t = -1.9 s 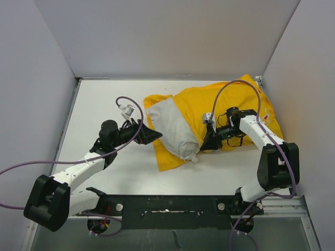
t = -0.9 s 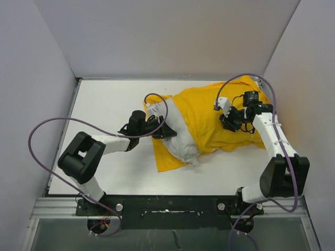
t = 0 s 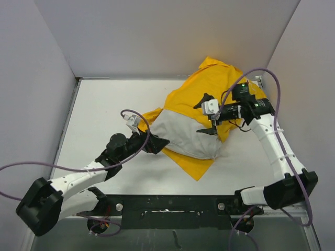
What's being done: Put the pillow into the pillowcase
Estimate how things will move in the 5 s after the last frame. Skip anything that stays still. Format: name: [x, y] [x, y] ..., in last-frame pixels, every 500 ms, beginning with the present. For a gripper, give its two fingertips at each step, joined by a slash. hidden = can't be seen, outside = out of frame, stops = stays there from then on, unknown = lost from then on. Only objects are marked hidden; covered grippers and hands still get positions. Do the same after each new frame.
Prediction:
white pillow: [206, 112] [207, 112] [213, 107] [218, 103] [219, 102] [220, 102] [220, 102] [217, 106] [212, 112] [208, 117] [208, 118]
yellow pillowcase: [206, 114] [206, 114] [210, 111] [215, 109] [216, 108] [217, 108] [217, 107] [214, 110] [209, 114] [206, 118] [206, 120]
robot's left gripper: [158, 136]/[169, 141] [141, 152]/[148, 150] [148, 149]/[153, 147] [170, 129]/[175, 127] [172, 121]/[181, 116] [177, 120]/[186, 114] [180, 115]/[186, 111] [176, 123]/[176, 123] [170, 135]/[170, 135] [167, 144]/[168, 144] [170, 146]/[170, 146]
robot's right gripper: [196, 131]/[193, 108] [171, 142]/[164, 125] [176, 117]/[176, 115] [180, 110]/[180, 108] [182, 102]/[182, 100] [182, 101]/[183, 99] [183, 100]/[183, 98] [192, 107]/[193, 105] [191, 124]/[191, 123] [183, 145]/[178, 131] [174, 147]/[172, 129]

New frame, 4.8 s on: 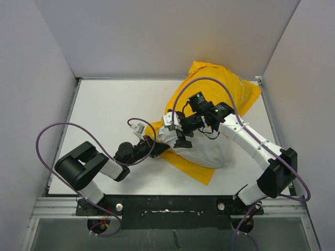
robot's left gripper: [170, 146]/[170, 146] [164, 149]/[165, 149] [161, 155]/[162, 155] [166, 153]/[166, 154] [168, 145]/[168, 145] [165, 150]/[165, 150] [166, 148]/[166, 148] [151, 148]/[154, 148] [164, 151]/[168, 152] [158, 134]/[163, 134] [160, 135]/[166, 134]
robot's right gripper: [174, 147]/[169, 127] [181, 126]/[181, 124] [175, 134]/[175, 132] [170, 140]/[170, 138] [172, 142]/[172, 136] [183, 141]/[181, 128] [179, 137]/[179, 136] [177, 144]/[175, 134] [193, 153]/[190, 133] [188, 157]/[182, 140] [186, 158]/[180, 143]

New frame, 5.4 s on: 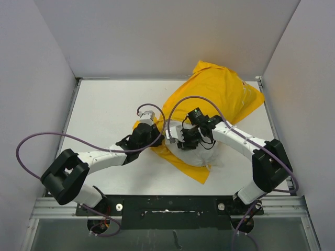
white pillow: [206, 116] [193, 106] [193, 108] [192, 109] [193, 107] [192, 105] [189, 105] [184, 105] [178, 104] [179, 103] [180, 101]
yellow pillowcase: [202, 118] [191, 113] [190, 113] [188, 114] [188, 114] [187, 114] [184, 115] [177, 116] [172, 115] [172, 114] [175, 110]
robot's left gripper: [163, 137]/[164, 137] [167, 138]/[168, 138] [174, 140]/[175, 140] [169, 142]/[170, 141] [175, 139]/[175, 139] [199, 128]/[199, 128] [181, 148]/[182, 148] [152, 148]/[158, 150] [146, 157]/[161, 154] [155, 144]/[159, 143] [166, 145]/[167, 145]
robot's right gripper: [182, 147]/[181, 142] [181, 125]/[181, 123] [177, 135]/[177, 133] [189, 144]/[182, 123] [190, 136]/[190, 134] [198, 125]/[198, 123] [182, 129]/[182, 127] [170, 134]/[170, 133] [159, 130]/[159, 128] [159, 130]/[159, 128] [161, 119]/[161, 117]

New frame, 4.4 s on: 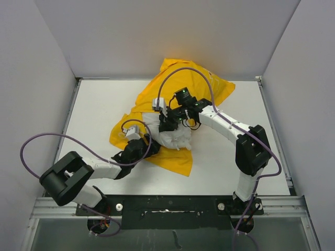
white pillow: [178, 104] [180, 101] [179, 104] [176, 110] [174, 114] [170, 116] [161, 118] [155, 119] stops
yellow pillowcase: [172, 115] [174, 111] [175, 113] [173, 118] [170, 122] [167, 125] [159, 126] [153, 127] stops
robot's left gripper: [150, 147]/[160, 144] [162, 143]/[163, 143] [167, 148]/[168, 148] [162, 166]/[162, 166] [163, 169]/[163, 169] [173, 174]/[174, 174] [176, 170]/[176, 171] [154, 160]/[161, 171] [158, 138]/[170, 153] [184, 147]/[178, 167] [173, 149]/[173, 151]
robot's right gripper: [159, 130]/[159, 128] [161, 123]/[161, 121] [158, 121]/[159, 119] [161, 148]/[155, 134] [186, 161]/[175, 144] [164, 132]/[164, 131] [165, 148]/[165, 146] [179, 159]/[171, 140] [195, 142]/[195, 125] [194, 138]/[196, 127] [192, 138]/[195, 130]

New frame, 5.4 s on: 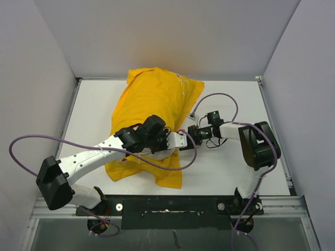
white pillow: [154, 115] [154, 113] [158, 111] [173, 111] [192, 112] [192, 113] [190, 113] [188, 111] [185, 107] stops
yellow pillowcase: [152, 124] [151, 124] [157, 123] [173, 122] [192, 122] [190, 123] [188, 121] [185, 120] [181, 117] stops
robot's left gripper: [165, 144]/[166, 145] [163, 138]/[163, 140] [163, 135]/[163, 137] [187, 132]/[187, 133] [199, 141]/[199, 142] [197, 144]/[197, 145] [181, 140]/[187, 147] [154, 160]/[158, 161] [149, 162]/[157, 161] [155, 156]/[162, 153] [161, 150]/[168, 147]
robot's right gripper: [180, 149]/[183, 146] [170, 155]/[172, 153] [180, 147]/[181, 147] [218, 132]/[219, 131] [229, 141]/[231, 136] [215, 155]/[213, 133] [199, 160]/[192, 140] [188, 159]/[178, 145] [173, 140]/[173, 138] [170, 140]/[170, 138] [169, 140]/[169, 138]

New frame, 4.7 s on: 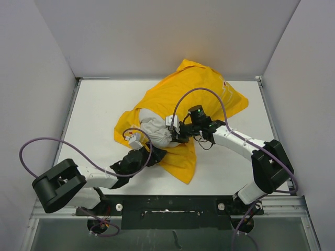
white pillow: [185, 105] [185, 105] [184, 106] [183, 106] [181, 109] [177, 112] [174, 115] stops
yellow pillowcase: [180, 116] [180, 116] [179, 116] [178, 116] [176, 118] [172, 120] [169, 123] stops
robot's left gripper: [158, 154]/[166, 151] [163, 148]/[167, 145] [163, 149]/[163, 148] [161, 155]/[161, 155] [157, 160]/[157, 161] [158, 164]/[159, 165] [161, 168]/[162, 168] [165, 170]/[165, 170] [158, 159]/[165, 163] [139, 160]/[149, 160] [147, 163]/[147, 163]
robot's right gripper: [169, 140]/[169, 138] [168, 140]/[168, 138] [168, 141]/[168, 139] [167, 137]/[167, 135] [162, 154]/[161, 149] [169, 155]/[159, 140] [157, 153]/[157, 151] [152, 155]/[151, 153] [154, 159]/[153, 156] [156, 156]/[155, 152] [156, 155]/[155, 151]

